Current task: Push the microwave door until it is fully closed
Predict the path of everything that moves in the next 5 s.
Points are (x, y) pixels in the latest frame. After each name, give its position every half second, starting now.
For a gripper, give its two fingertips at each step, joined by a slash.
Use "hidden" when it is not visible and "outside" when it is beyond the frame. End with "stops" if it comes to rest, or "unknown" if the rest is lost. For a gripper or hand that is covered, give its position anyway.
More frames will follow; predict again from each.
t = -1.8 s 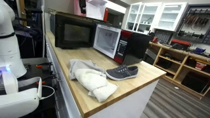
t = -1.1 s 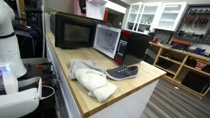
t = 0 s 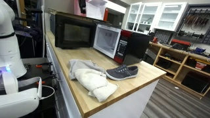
red microwave door: (75, 33) (75, 33) (75, 33) (75, 33) (75, 33) (75, 33) (75, 33) (76, 33) (78, 34) (84, 36) (91, 39)
gripper: (85, 14)/(83, 13) (86, 10)/(82, 10) (86, 7)/(81, 7) (83, 8)/(76, 7) (79, 11)/(71, 9) (76, 16)/(68, 14) (70, 21)/(67, 20) (71, 20)/(71, 20) (69, 21)/(69, 21) (77, 21)/(76, 21) (88, 20)/(88, 20)

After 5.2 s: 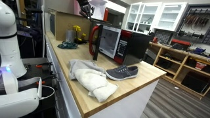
red microwave door: (94, 40) (99, 41) (103, 41) stops
gripper: (92, 21)/(91, 21) (101, 25)/(101, 25) (104, 28)/(104, 28) (109, 28)/(109, 28) (109, 28)/(109, 28) (111, 28)/(111, 28) (105, 23)/(105, 23) (101, 17)/(100, 18) (103, 13)/(97, 14) (103, 8)/(95, 12) (90, 5)/(84, 9)

